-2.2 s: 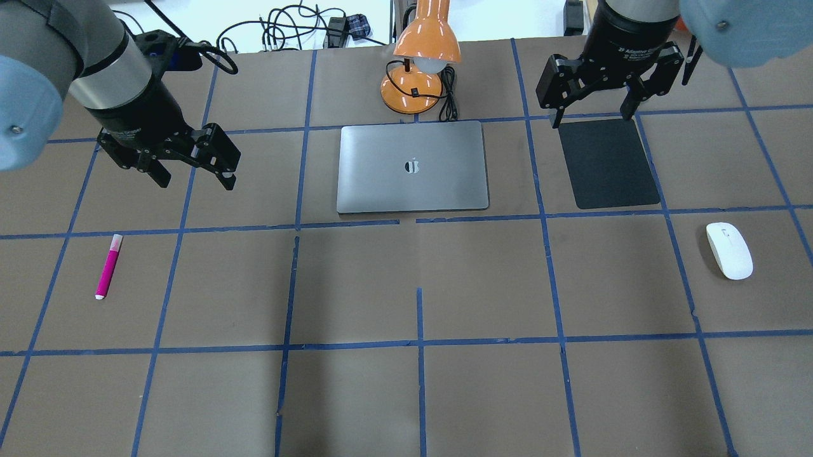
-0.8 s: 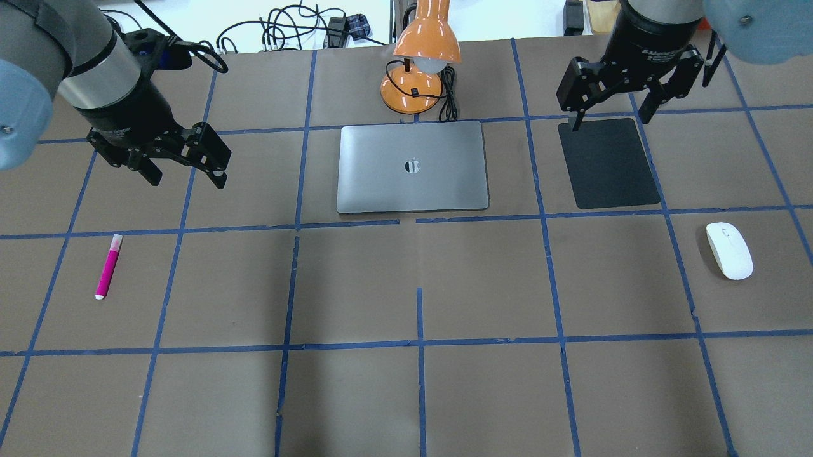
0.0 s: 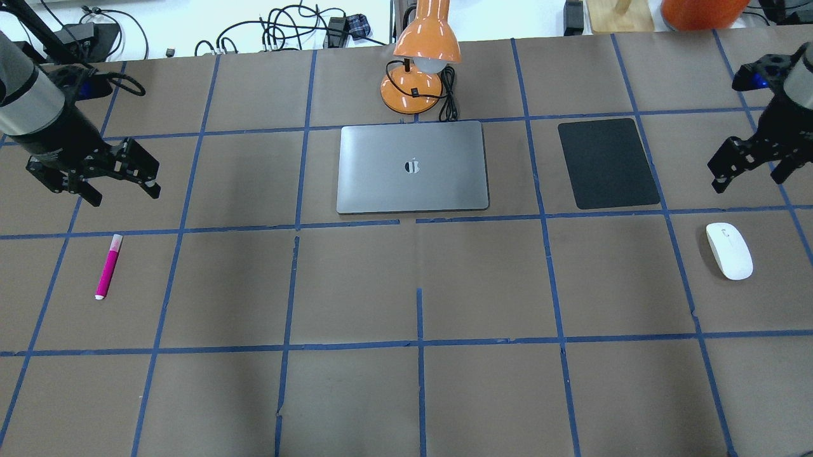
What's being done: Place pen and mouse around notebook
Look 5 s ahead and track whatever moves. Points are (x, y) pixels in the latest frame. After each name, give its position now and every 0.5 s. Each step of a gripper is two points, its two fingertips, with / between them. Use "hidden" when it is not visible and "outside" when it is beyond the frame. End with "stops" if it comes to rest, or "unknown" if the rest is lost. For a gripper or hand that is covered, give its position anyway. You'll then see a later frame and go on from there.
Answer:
pink pen: (109, 267) (109, 267) (109, 267) (109, 267) (109, 267) (109, 267) (109, 267) (109, 267) (106, 265) (101, 250) (123, 218)
white computer mouse: (729, 250) (729, 250) (729, 250) (729, 250) (731, 250) (739, 238) (716, 185) (657, 158) (611, 150) (606, 155) (605, 156)
robot's left gripper: (103, 201)/(157, 194) (68, 222)/(116, 217) (60, 235)/(104, 231) (70, 240)/(113, 242) (83, 248)/(125, 253) (89, 255)/(129, 258) (93, 261)/(126, 262) (97, 263)/(124, 264) (105, 264)/(113, 264) (97, 256)/(104, 255) (117, 219)/(126, 217)
robot's right gripper: (718, 187)/(773, 179) (719, 235)/(770, 229) (712, 255)/(760, 251) (711, 255)/(758, 250) (715, 254)/(752, 250) (721, 244)/(752, 241) (714, 191)/(746, 188) (618, 155)/(648, 152) (595, 153)/(623, 151) (591, 157)/(623, 155) (590, 135)/(635, 131)

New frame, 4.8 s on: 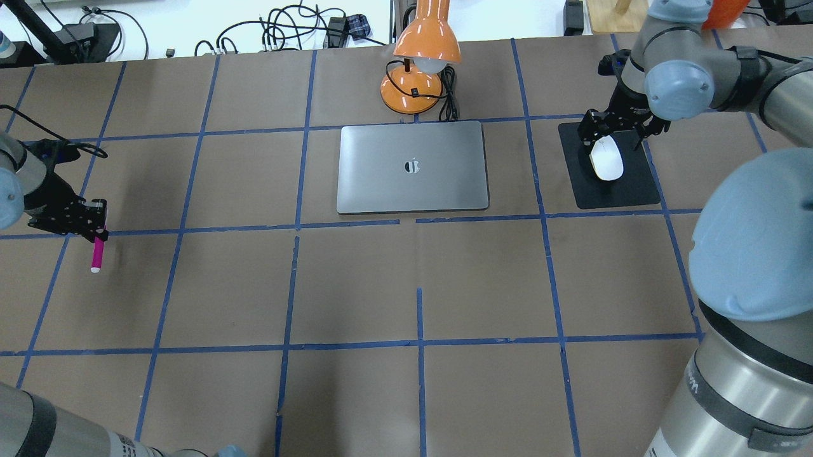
pink pen: (99, 237) (155, 203) (243, 191) (319, 202) (373, 218) (404, 235) (407, 241) (410, 247) stops
robot's left gripper: (98, 239)/(106, 237) (152, 207)/(160, 203) (237, 196)/(243, 190) (314, 206)/(319, 200) (370, 222)/(373, 214) (400, 241)/(402, 234) (406, 250)/(408, 243) (406, 252)/(408, 245) (406, 254)/(408, 246) (396, 255)/(408, 222) (338, 205)/(374, 176)
robot's right gripper: (589, 149)/(632, 146) (582, 121)/(631, 114) (561, 125)/(625, 114) (551, 139)/(616, 128) (558, 135)/(623, 125) (566, 133)/(631, 125) stops

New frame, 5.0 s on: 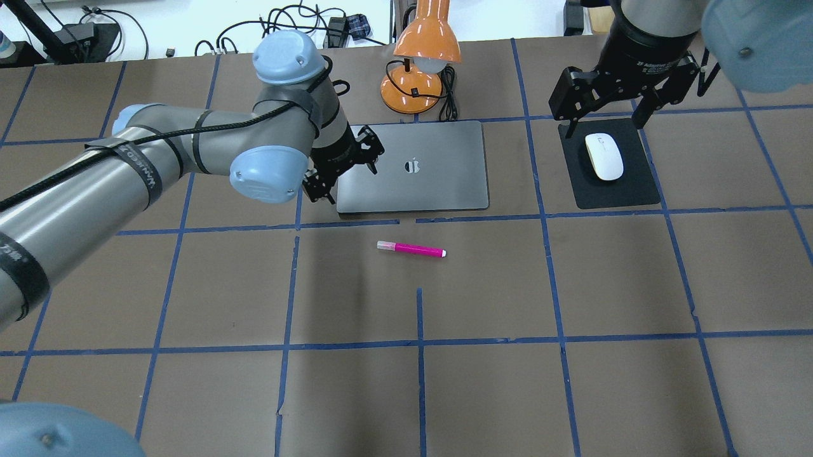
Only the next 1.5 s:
robot's left gripper: (334, 202)/(371, 174) (272, 171)/(319, 153) (196, 152)/(250, 145) (176, 154)/(235, 151)

